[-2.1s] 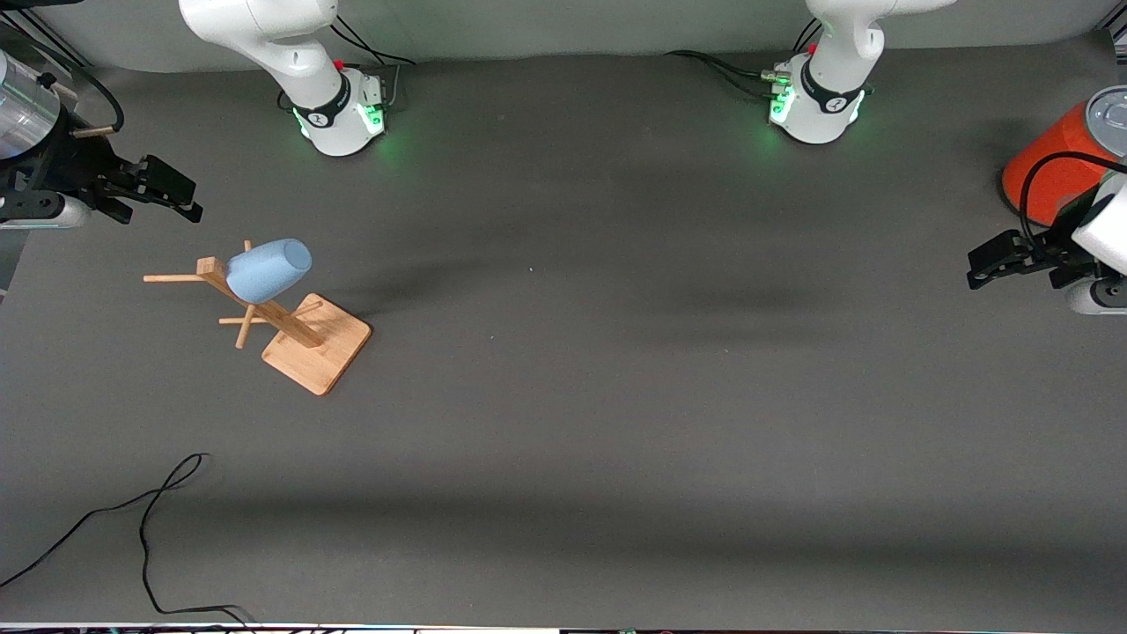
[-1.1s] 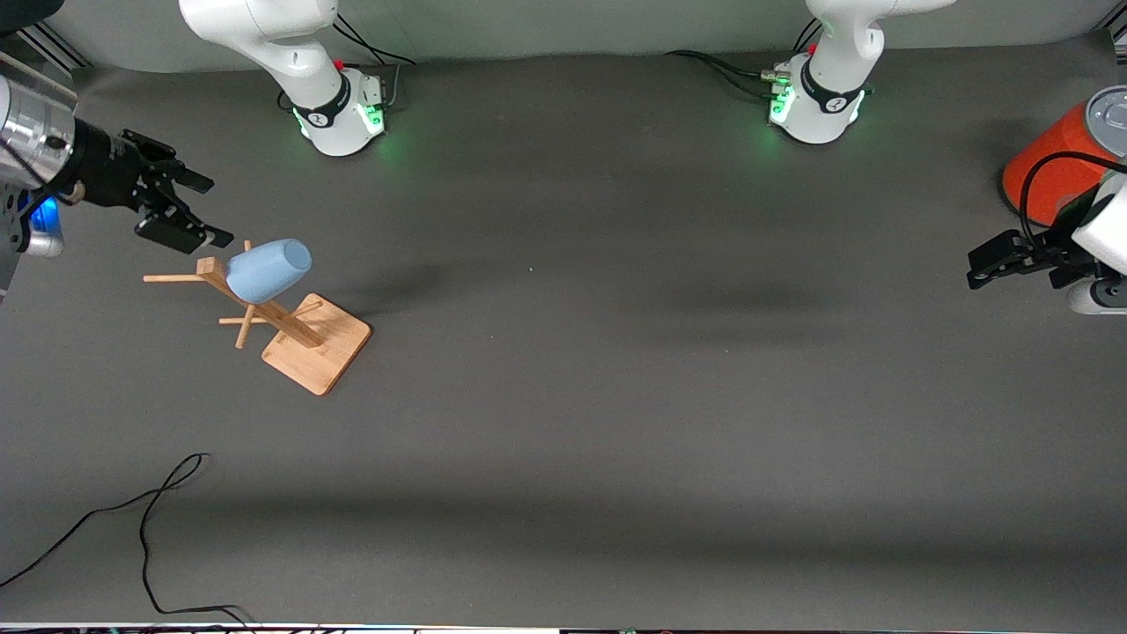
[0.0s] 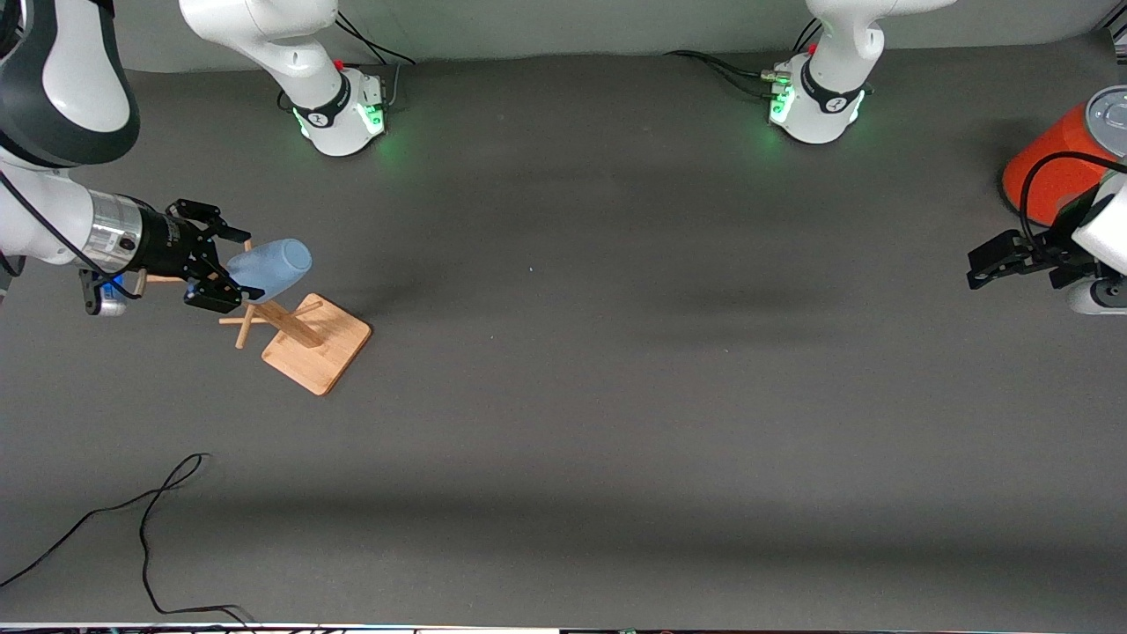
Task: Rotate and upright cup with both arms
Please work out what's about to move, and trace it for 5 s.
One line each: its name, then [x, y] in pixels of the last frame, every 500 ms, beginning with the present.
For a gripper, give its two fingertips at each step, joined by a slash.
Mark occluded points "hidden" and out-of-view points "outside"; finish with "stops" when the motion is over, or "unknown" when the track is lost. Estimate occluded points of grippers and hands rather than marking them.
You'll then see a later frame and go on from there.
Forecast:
light blue cup: [269, 269] [269, 269] [269, 269] [272, 269] [276, 268] [299, 259] [393, 235] [506, 247] [569, 258] [585, 274] [589, 277]
robot's right gripper: [249, 241]/[261, 293] [263, 246]/[275, 297] [271, 248]/[282, 297] [276, 253]/[285, 294] [277, 253]/[285, 296] [302, 241]/[310, 286] [393, 220]/[400, 267] [503, 232]/[507, 276] [569, 244]/[573, 282] [580, 258]/[585, 292] [577, 262]/[582, 295]

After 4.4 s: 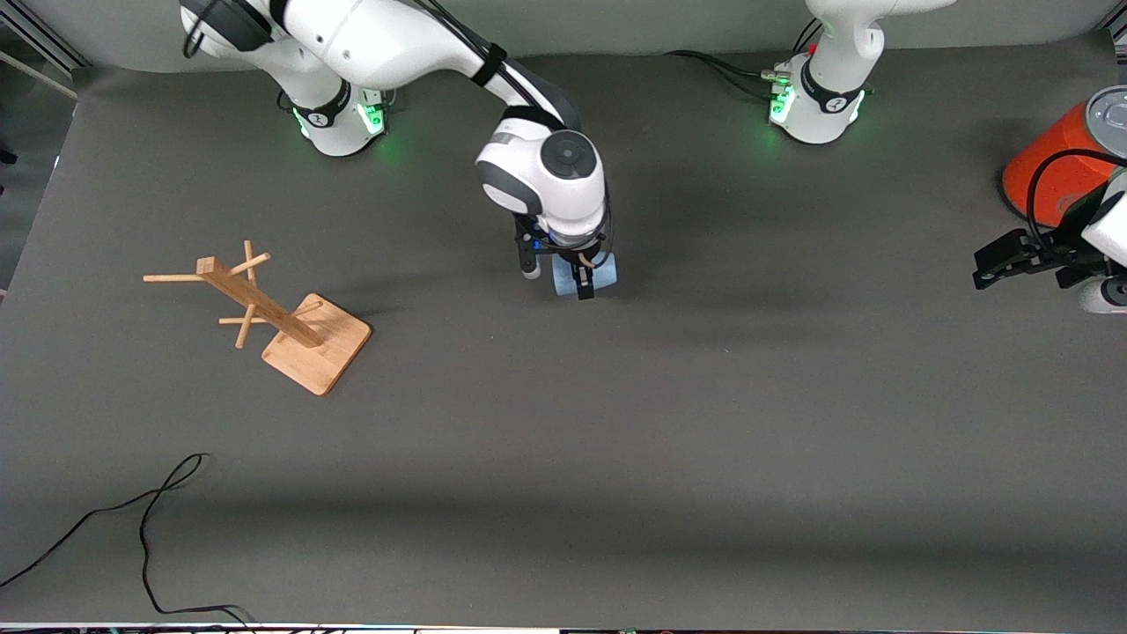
robot's left gripper: [980, 282]/[1057, 281] [980, 282]/[1057, 281] [980, 282]/[1057, 281] [980, 280]/[1058, 279] [971, 273]/[1048, 273] [953, 255]/[1029, 256] [821, 239]/[895, 239] [673, 248]/[740, 239] [567, 269]/[621, 252] [557, 292]/[601, 274] [566, 299]/[605, 281]
robot's right gripper: [578, 259]/[584, 293] [578, 261]/[584, 294] [578, 260]/[584, 300] [583, 258]/[591, 300] [560, 239]/[580, 284] [432, 244]/[471, 285] [253, 249]/[309, 271] [153, 249]/[212, 261] [156, 274]/[217, 282] [132, 270]/[195, 276] [128, 262]/[191, 267]

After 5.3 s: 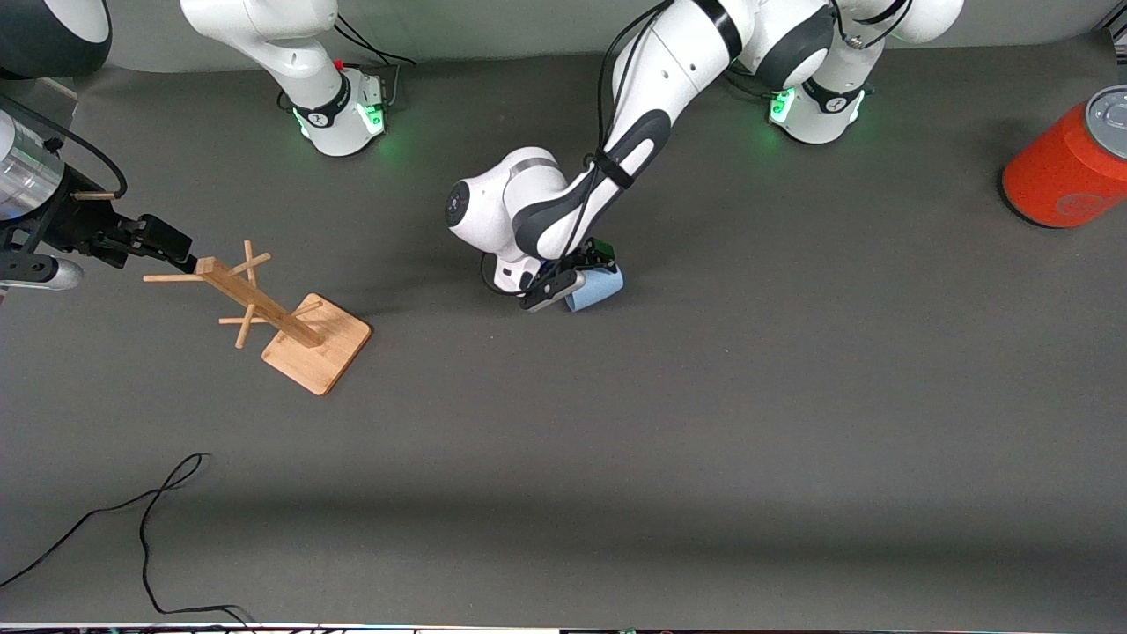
light blue cup: [592, 285] [595, 288] [600, 288] [596, 288] hidden hidden [656, 315] [647, 310] stops
robot's left gripper: [577, 288]/[613, 269] [584, 288]/[620, 267] [592, 286]/[615, 273] [605, 278]/[609, 275] [614, 292]/[618, 289] [675, 325]/[680, 323] [671, 311]/[675, 310] [658, 311]/[662, 310] [645, 311]/[666, 310] [636, 306]/[684, 302] [679, 266]/[735, 260]
robot's right gripper: [128, 262]/[191, 267] [129, 262]/[192, 267] [131, 263]/[194, 268] [130, 265]/[193, 270] [123, 275]/[187, 279] [124, 282]/[188, 286] [134, 291]/[197, 295] [143, 291]/[207, 293] [141, 290]/[205, 292] [134, 284]/[198, 286] [134, 280]/[199, 281]

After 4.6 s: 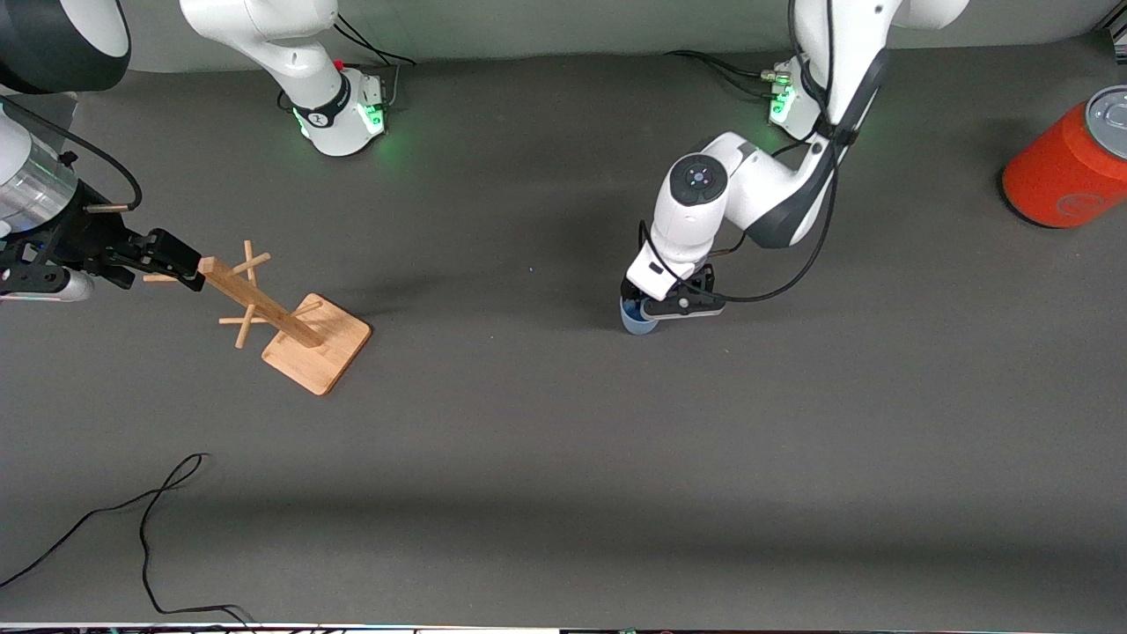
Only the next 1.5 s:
robot's left gripper: [637, 303]/[685, 299] [695, 264]/[753, 258] [857, 257]/[920, 248] [942, 253]/[1011, 245]

